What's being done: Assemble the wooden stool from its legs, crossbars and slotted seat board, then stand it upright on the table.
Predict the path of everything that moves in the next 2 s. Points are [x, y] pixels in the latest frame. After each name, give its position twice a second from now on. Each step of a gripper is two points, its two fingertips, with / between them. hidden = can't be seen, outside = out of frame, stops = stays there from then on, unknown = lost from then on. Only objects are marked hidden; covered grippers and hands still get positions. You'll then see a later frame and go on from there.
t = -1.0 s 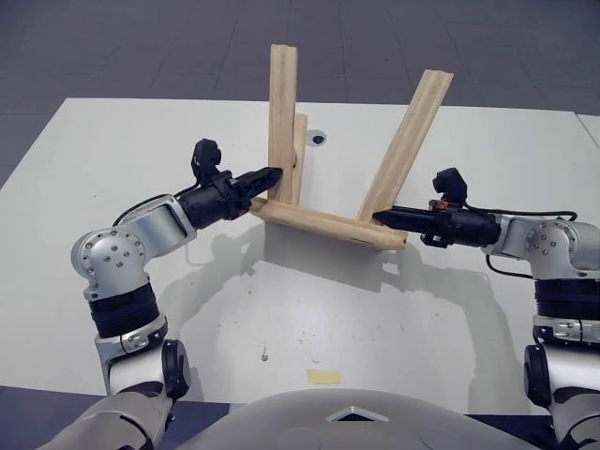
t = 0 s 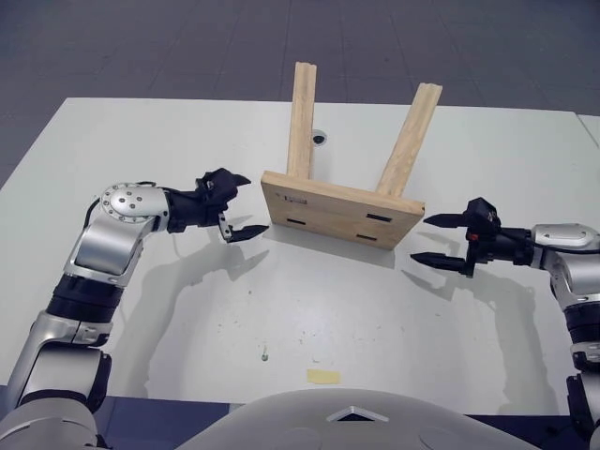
wooden stool: [345, 176] [347, 172] [349, 168] [342, 143] [325, 97]
left gripper: [269, 227]/[250, 181] [274, 207]/[258, 174] [279, 188]/[265, 168] [256, 140]/[249, 135] [203, 68]/[206, 77]
right gripper: [410, 256]/[423, 220] [409, 232]/[422, 208] [408, 208]/[422, 195] [404, 161]/[415, 160] [396, 97]/[400, 106]

